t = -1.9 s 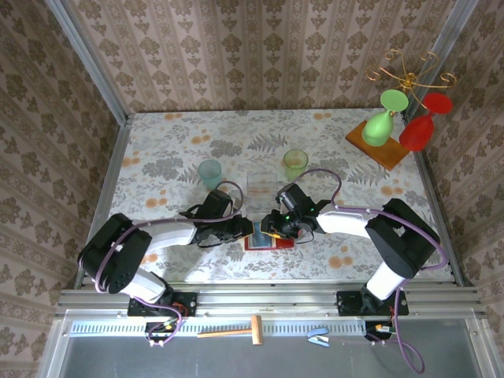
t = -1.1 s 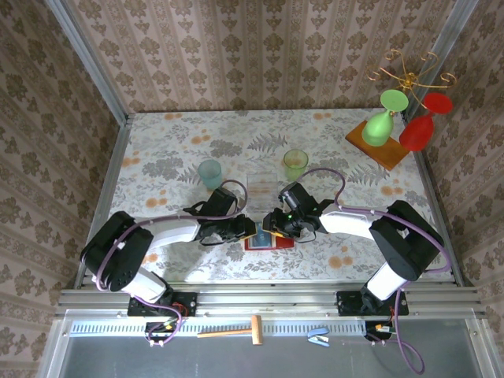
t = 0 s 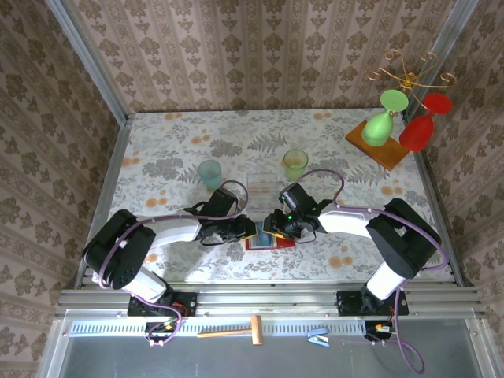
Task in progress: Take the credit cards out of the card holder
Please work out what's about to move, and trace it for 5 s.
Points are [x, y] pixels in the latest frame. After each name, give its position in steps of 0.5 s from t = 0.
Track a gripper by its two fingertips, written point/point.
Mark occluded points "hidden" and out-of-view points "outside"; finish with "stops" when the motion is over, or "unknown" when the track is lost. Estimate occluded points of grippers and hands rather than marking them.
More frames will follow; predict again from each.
blue credit card: [262, 235] [264, 234] [264, 234] [265, 234] [264, 234] [264, 234] [266, 233] [272, 233] [280, 232] [279, 213] [277, 200]
robot's left gripper: [252, 234]/[256, 232] [251, 233]/[256, 232] [260, 227]/[264, 226] [258, 231]/[260, 230] [255, 234]/[257, 234] [255, 234]/[257, 234] [255, 234]/[257, 234] [254, 234]/[257, 233] [254, 230]/[258, 229] [236, 219]/[241, 218] [227, 220]/[232, 218]
robot's right gripper: [265, 229]/[273, 232] [267, 226]/[275, 229] [271, 224]/[282, 229] [271, 227]/[277, 230] [269, 228]/[274, 232] [269, 229]/[272, 231] [273, 229]/[274, 230] [277, 227]/[278, 228] [283, 226]/[284, 227] [282, 208]/[283, 208] [280, 196]/[280, 196]

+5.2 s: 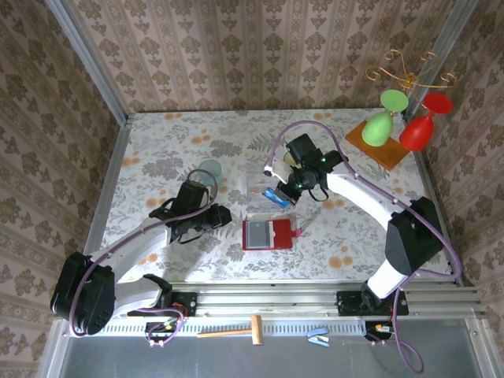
blue credit card: [276, 198] [267, 189] [266, 194] [265, 202] stops
robot's left gripper: [225, 219]/[230, 217] [216, 214]/[221, 212] [215, 208]/[220, 205] [215, 207]/[219, 204] [215, 207]/[219, 205] [215, 207]/[220, 204] [226, 207]/[230, 204] [240, 221]/[243, 219] [242, 231]/[245, 229] stops
robot's right gripper: [277, 193]/[277, 193] [267, 185]/[267, 184] [265, 188]/[265, 188] [264, 198]/[264, 198] [262, 202]/[262, 201] [262, 198]/[263, 195] [262, 194]/[265, 190] [267, 205]/[273, 203] [267, 217]/[272, 218] [266, 221]/[271, 223] [264, 227]/[270, 229]

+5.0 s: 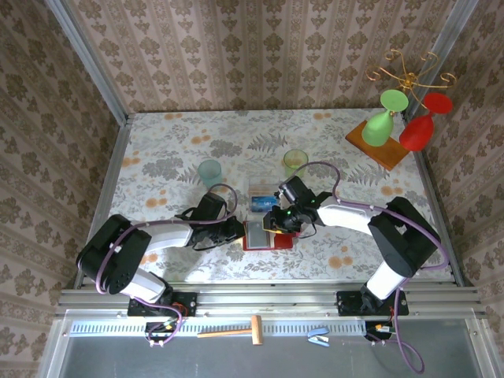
robot's left gripper: [243, 234]/[245, 233] [243, 234]/[245, 234] [243, 234]/[245, 234] [243, 235]/[245, 234] [243, 235]/[245, 234] [243, 234]/[245, 234] [243, 234]/[244, 234] [243, 235]/[244, 234] [243, 233]/[245, 232] [250, 226]/[252, 225] [255, 231]/[256, 231]

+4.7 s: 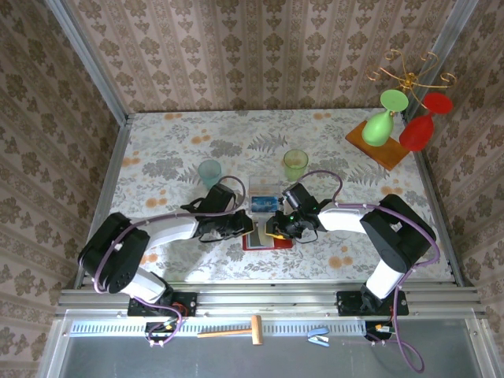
robot's left gripper: [252, 229]/[253, 228] [256, 230]/[258, 229] [265, 223]/[266, 223] [279, 224]/[281, 224] [284, 225]/[285, 224] [273, 220]/[275, 219] [260, 226]/[261, 225] [255, 230]/[256, 229] [251, 232]/[252, 231] stops
robot's right gripper: [267, 232]/[272, 234] [267, 231]/[272, 233] [274, 221]/[280, 223] [290, 217]/[296, 220] [296, 221]/[302, 224] [292, 221]/[297, 224] [273, 222]/[278, 224] [269, 227]/[272, 228] [264, 228]/[267, 229] stops

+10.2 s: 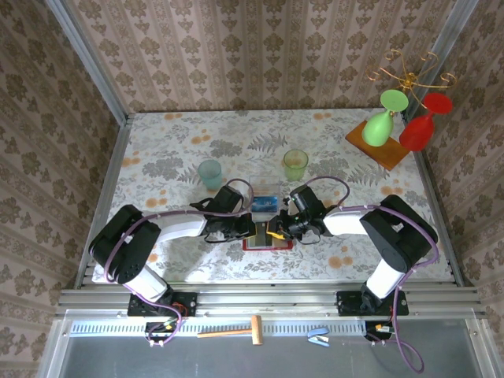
black credit card: [265, 235] [267, 234] [274, 232] [282, 230] [283, 215] [281, 200] [272, 189] [267, 185] [265, 189] [265, 194] [265, 195]
robot's left gripper: [255, 233]/[255, 233] [255, 233]/[255, 233] [255, 234]/[256, 234] [254, 234]/[255, 234] [253, 231]/[254, 231] [248, 226]/[249, 226] [234, 226]/[236, 225] [224, 229]/[225, 228] [221, 230]/[223, 229] stops
robot's right gripper: [267, 231]/[271, 233] [271, 230]/[273, 232] [279, 228]/[280, 229] [286, 226]/[287, 226] [288, 211]/[288, 211] [285, 198]/[285, 197] [274, 183]/[274, 183] [267, 180]/[267, 180] [266, 186]/[266, 185] [264, 192]/[264, 191] [263, 192]/[263, 189]

